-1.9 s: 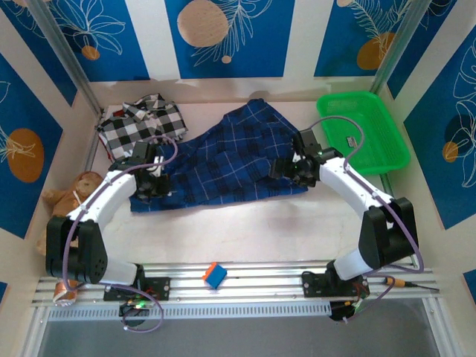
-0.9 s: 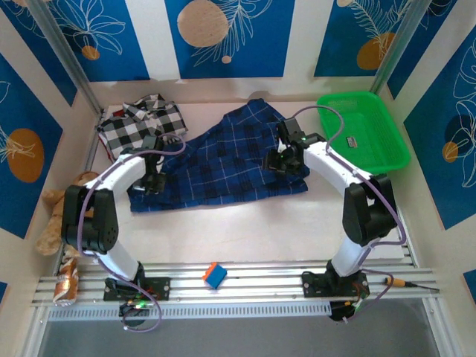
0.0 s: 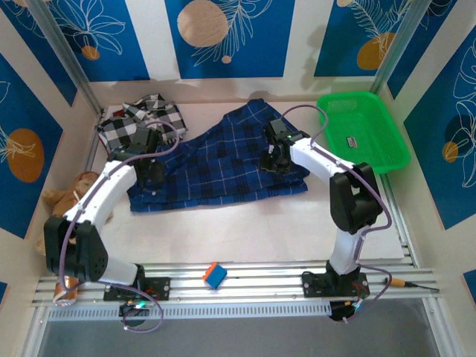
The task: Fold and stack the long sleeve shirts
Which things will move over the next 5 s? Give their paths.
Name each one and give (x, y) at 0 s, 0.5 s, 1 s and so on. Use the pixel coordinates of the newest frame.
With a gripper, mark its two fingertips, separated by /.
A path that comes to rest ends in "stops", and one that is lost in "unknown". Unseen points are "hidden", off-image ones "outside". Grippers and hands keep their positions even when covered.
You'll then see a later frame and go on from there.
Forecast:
blue plaid long sleeve shirt: (227, 164) (228, 165) (238, 176) (243, 182) (245, 183) stops
robot's left gripper: (141, 174)/(158, 174) (169, 196)/(179, 194) (175, 210)/(185, 207) (180, 221)/(195, 218) (170, 215)/(186, 210) (168, 218)/(183, 213) (167, 194)/(186, 190) (173, 190)/(191, 193) (184, 186)/(198, 192) (183, 185)/(192, 190) (185, 170)/(185, 170)
robot's right gripper: (264, 169)/(272, 170) (277, 184)/(284, 185) (297, 208)/(304, 209) (304, 205)/(312, 207) (286, 193)/(293, 195) (304, 213)/(311, 216) (313, 212)/(320, 216) (290, 198)/(305, 202) (279, 194)/(293, 198) (279, 198)/(293, 201) (283, 202)/(296, 205)

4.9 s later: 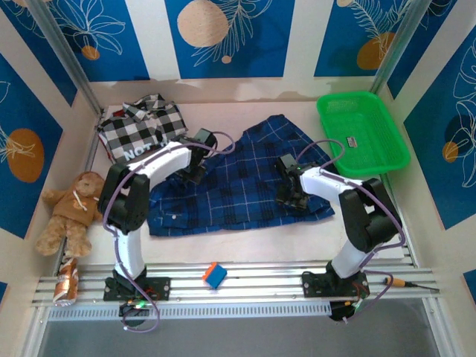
blue plaid long sleeve shirt: (246, 187) (246, 186) (245, 186) (247, 191) (249, 196) (249, 196) (249, 196) (251, 194) stops
robot's left gripper: (186, 177)/(186, 177) (174, 144)/(174, 144) (163, 140)/(172, 145) (161, 144)/(183, 147) (165, 184)/(181, 182) (154, 182)/(172, 177) (153, 204)/(170, 195) (173, 196)/(176, 194) (181, 188)/(184, 188) (139, 180)/(156, 182) (152, 180)/(171, 176)
robot's right gripper: (282, 201)/(296, 205) (286, 202)/(298, 205) (287, 203)/(299, 206) (296, 216)/(308, 218) (293, 209)/(305, 211) (292, 208)/(306, 211) (255, 194)/(278, 195) (245, 199)/(267, 199) (253, 202)/(274, 203) (253, 202)/(274, 204) (258, 201)/(279, 203)

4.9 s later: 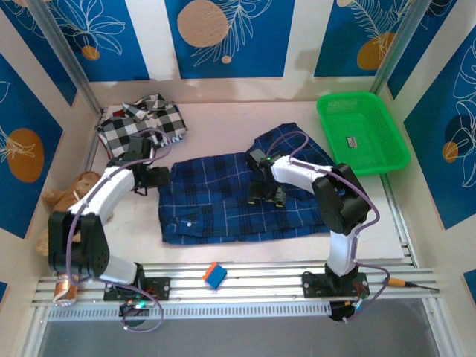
robot's left gripper: (143, 183)/(164, 180) (167, 171)/(182, 170) (170, 170)/(172, 170) (150, 152)/(163, 149) (189, 190)/(206, 188) (172, 207)/(190, 202) (162, 207)/(183, 199) (184, 168)/(196, 166) (182, 159)/(196, 159) (171, 149)/(191, 145) (173, 170)/(192, 164)
robot's right gripper: (256, 202)/(276, 203) (259, 201)/(280, 204) (260, 201)/(280, 204) (262, 201)/(280, 204) (266, 199)/(287, 202) (273, 201)/(294, 205) (275, 190)/(297, 197) (278, 168)/(302, 176) (279, 158)/(299, 167) (280, 129)/(300, 135) (287, 128)/(305, 129)

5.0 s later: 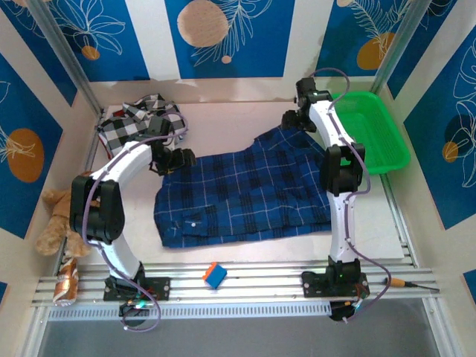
robot's left gripper: (173, 170)/(192, 164) (170, 170)/(188, 164) (168, 172)/(186, 166) (168, 172)/(186, 167) (165, 168)/(183, 162) (165, 164)/(182, 161) (168, 162)/(181, 162) (174, 164)/(176, 163) (175, 158)/(175, 158) (171, 163)/(171, 163) (170, 172)/(171, 172)
robot's right gripper: (287, 128)/(305, 129) (289, 124)/(301, 126) (288, 126)/(300, 129) (289, 127)/(300, 129) (291, 127)/(293, 127) (292, 126)/(293, 127) (292, 129)/(293, 129) (294, 126)/(294, 126) (295, 127)/(296, 127) (298, 130)/(298, 130) (308, 150)/(309, 151)

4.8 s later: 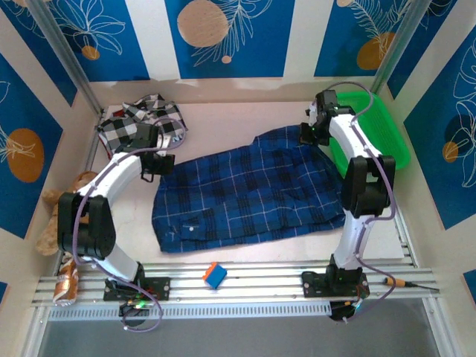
blue plaid long sleeve shirt: (253, 193) (254, 203) (252, 213) (253, 213) (253, 213) (247, 210) (242, 207) (237, 205) stops
robot's left gripper: (169, 168)/(170, 168) (167, 184)/(168, 184) (165, 205)/(166, 205) (144, 204)/(167, 200) (188, 183)/(205, 176) (182, 204)/(197, 197) (162, 192)/(178, 185) (190, 154)/(208, 149) (233, 169)/(251, 167) (235, 175)/(252, 173) (231, 188)/(248, 185)
robot's right gripper: (303, 142)/(304, 142) (315, 164)/(315, 164) (316, 198)/(317, 198) (311, 197)/(327, 204) (292, 163)/(310, 170) (278, 184)/(293, 191) (260, 178)/(274, 185) (289, 141)/(303, 148) (301, 174)/(310, 177) (296, 171)/(304, 175) (294, 155)/(301, 159)

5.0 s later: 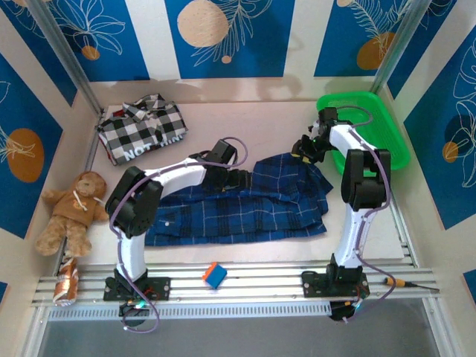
blue plaid long sleeve shirt: (237, 205) (237, 205) (237, 205) (237, 203) (236, 199) (235, 203) (234, 204) (234, 203) (234, 199) (228, 188) (226, 185)
robot's left gripper: (231, 188)/(248, 185) (230, 193)/(247, 191) (230, 193)/(247, 191) (230, 194)/(246, 192) (230, 193)/(245, 189) (229, 193)/(245, 189) (229, 192)/(244, 188) (230, 192)/(245, 188) (230, 188)/(245, 183) (224, 175)/(238, 170) (220, 165)/(236, 159)
robot's right gripper: (294, 155)/(301, 159) (291, 147)/(298, 151) (291, 150)/(298, 155) (290, 143)/(291, 144) (286, 122)/(287, 122) (281, 176)/(281, 176) (283, 141)/(295, 147) (277, 149)/(290, 152) (277, 143)/(282, 144) (281, 124)/(281, 124) (273, 103)/(274, 104)

